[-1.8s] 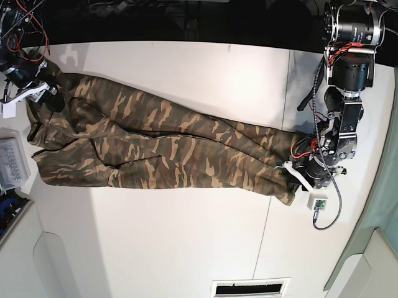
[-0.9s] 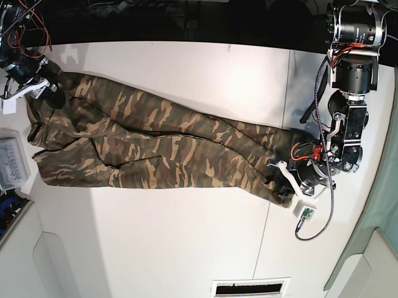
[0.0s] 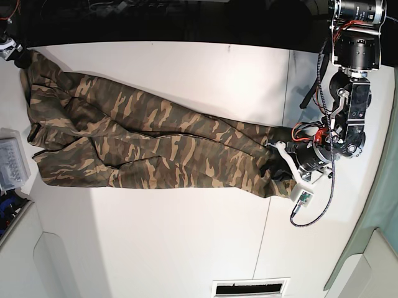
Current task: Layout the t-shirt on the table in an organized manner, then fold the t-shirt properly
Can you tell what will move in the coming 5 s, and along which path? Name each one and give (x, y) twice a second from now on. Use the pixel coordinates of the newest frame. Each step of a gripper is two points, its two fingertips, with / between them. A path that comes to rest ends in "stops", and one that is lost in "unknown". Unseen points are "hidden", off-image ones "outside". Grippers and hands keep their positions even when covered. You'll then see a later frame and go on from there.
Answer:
camouflage t-shirt: (147, 142) (147, 141) (148, 141) (153, 137) (163, 127) (173, 116) (177, 112) stops
robot's left gripper: (269, 179)/(268, 179) (268, 174)/(267, 174) (268, 174)/(267, 174) (300, 184)/(300, 184) (336, 130)/(335, 129) (351, 95)/(342, 85) (345, 118)/(334, 110) (312, 139)/(301, 133) (303, 150)/(291, 148) (305, 148)/(293, 144) (292, 138)/(279, 133)
robot's right gripper: (27, 70)/(17, 63) (27, 104)/(16, 96) (60, 113)/(54, 111) (42, 129)/(42, 129) (40, 63)/(40, 63) (49, 49)/(34, 50) (30, 105)/(15, 102) (37, 136)/(26, 128) (58, 141)/(46, 134) stops

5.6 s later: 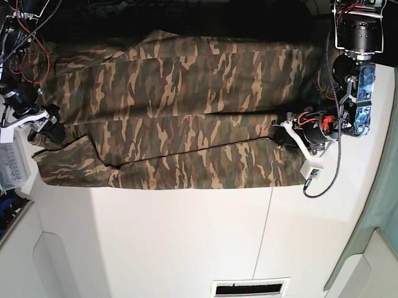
camouflage t-shirt: (175, 112) (175, 112) (175, 112) (175, 112) (175, 113) (176, 114) (177, 118) (178, 123) (179, 127) (176, 127) (174, 127)
robot's left gripper: (285, 146)/(272, 143) (283, 152)/(268, 149) (283, 150)/(268, 146) (283, 151)/(267, 148) (279, 160)/(277, 160) (277, 177)/(276, 177) (289, 212)/(287, 212) (295, 230)/(280, 229) (291, 201)/(276, 195) (286, 142)/(271, 134) (275, 128)/(274, 128)
robot's right gripper: (60, 143)/(48, 136) (73, 152)/(60, 146) (91, 150)/(78, 141) (90, 153)/(81, 146) (89, 150)/(89, 150) (83, 162)/(83, 162) (66, 196)/(66, 196) (38, 237)/(25, 229) (46, 184)/(31, 175) (42, 127)/(42, 127) (69, 128)/(69, 128)

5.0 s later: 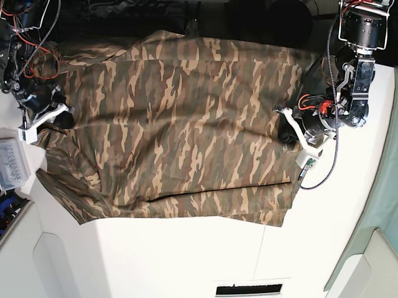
camouflage t-shirt: (174, 127) (171, 129) (168, 132) (169, 133) (169, 134) (168, 135) (166, 140) (163, 145) (161, 149) stops
robot's left gripper: (275, 128)/(274, 128) (272, 157)/(271, 156) (286, 152)/(285, 151) (276, 110)/(275, 110) (252, 94)/(252, 94) (261, 91)/(255, 87) (267, 95)/(262, 91) (273, 86)/(268, 83) (262, 113)/(256, 110) (276, 117)/(261, 107) (293, 120)/(277, 111)
robot's right gripper: (69, 128)/(69, 128) (69, 164)/(69, 164) (39, 138)/(39, 138) (57, 102)/(57, 102) (62, 138)/(62, 138) (48, 144)/(48, 144) (48, 82)/(48, 82) (49, 90)/(49, 90) (47, 131)/(46, 131) (26, 149)/(17, 144) (29, 85)/(20, 80)

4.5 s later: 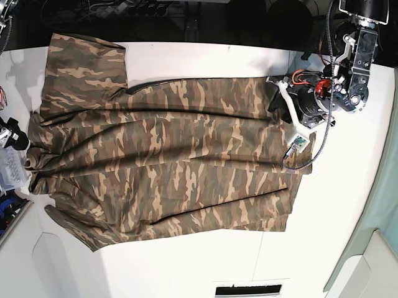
camouflage t-shirt: (160, 152) (161, 152) (162, 151) (162, 151) (162, 151) (161, 148) (165, 138) (163, 153) (162, 163) (160, 171) (160, 173)
robot's left gripper: (277, 118)/(262, 108) (297, 120)/(281, 112) (317, 104)/(300, 99) (333, 93)/(316, 90) (310, 90)/(293, 86) (292, 83)/(291, 83) (318, 88)/(317, 88) (321, 104)/(320, 103) (326, 140)/(325, 140) (310, 162)/(309, 161) (320, 153)/(306, 148)
robot's right gripper: (25, 149)/(16, 144) (30, 81)/(21, 76) (56, 75)/(46, 72) (74, 72)/(64, 69) (84, 71)/(75, 69) (65, 73)/(64, 73) (45, 59)/(45, 59) (35, 101)/(34, 101) (15, 159)/(15, 159) (44, 169)/(44, 169) (67, 150)/(54, 148)

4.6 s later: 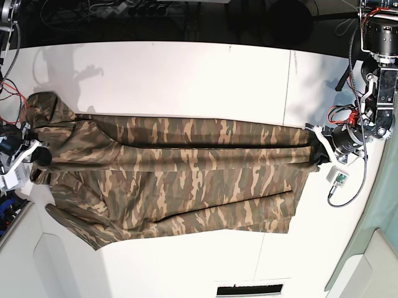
camouflage t-shirt: (160, 173) (160, 173) (160, 173) (160, 158) (159, 143) (159, 133) (159, 132) (159, 132) (159, 132) (160, 131) (163, 129)
robot's left gripper: (309, 161)/(308, 161) (323, 156)/(310, 152) (320, 158)/(305, 157) (324, 150)/(308, 150) (315, 129)/(313, 129) (318, 105)/(312, 103) (328, 144)/(316, 138) (318, 187)/(303, 182) (319, 180)/(305, 177) (305, 179)/(291, 176) (288, 176)/(279, 174)
robot's right gripper: (49, 164)/(49, 164) (57, 153)/(44, 150) (36, 129)/(22, 119) (57, 134)/(47, 123) (45, 103)/(44, 103) (41, 88)/(35, 84) (1, 129)/outside (10, 182)/(1, 174) (52, 173)/(40, 164) (67, 177)/(55, 168) (67, 177)/(55, 168)

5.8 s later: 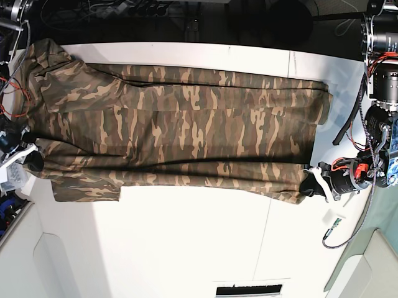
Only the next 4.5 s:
camouflage t-shirt: (168, 127) (168, 113) (168, 113) (169, 112) (172, 108) (174, 104) stops
robot's left gripper: (299, 189)/(298, 189) (295, 155)/(294, 154) (295, 146)/(294, 146) (295, 146)/(295, 146) (306, 157)/(305, 156) (307, 123)/(307, 123) (326, 140)/(313, 133) (315, 121)/(299, 117) (326, 129)/(310, 125) (330, 125)/(311, 120)
robot's right gripper: (41, 172)/(40, 172) (47, 131)/(33, 125) (43, 167)/(28, 159) (71, 160)/(70, 160) (45, 174)/(45, 174) (34, 111)/(33, 111) (41, 106)/(27, 103) (42, 111)/(29, 108) (58, 103)/(43, 101) (74, 90)/(59, 86)

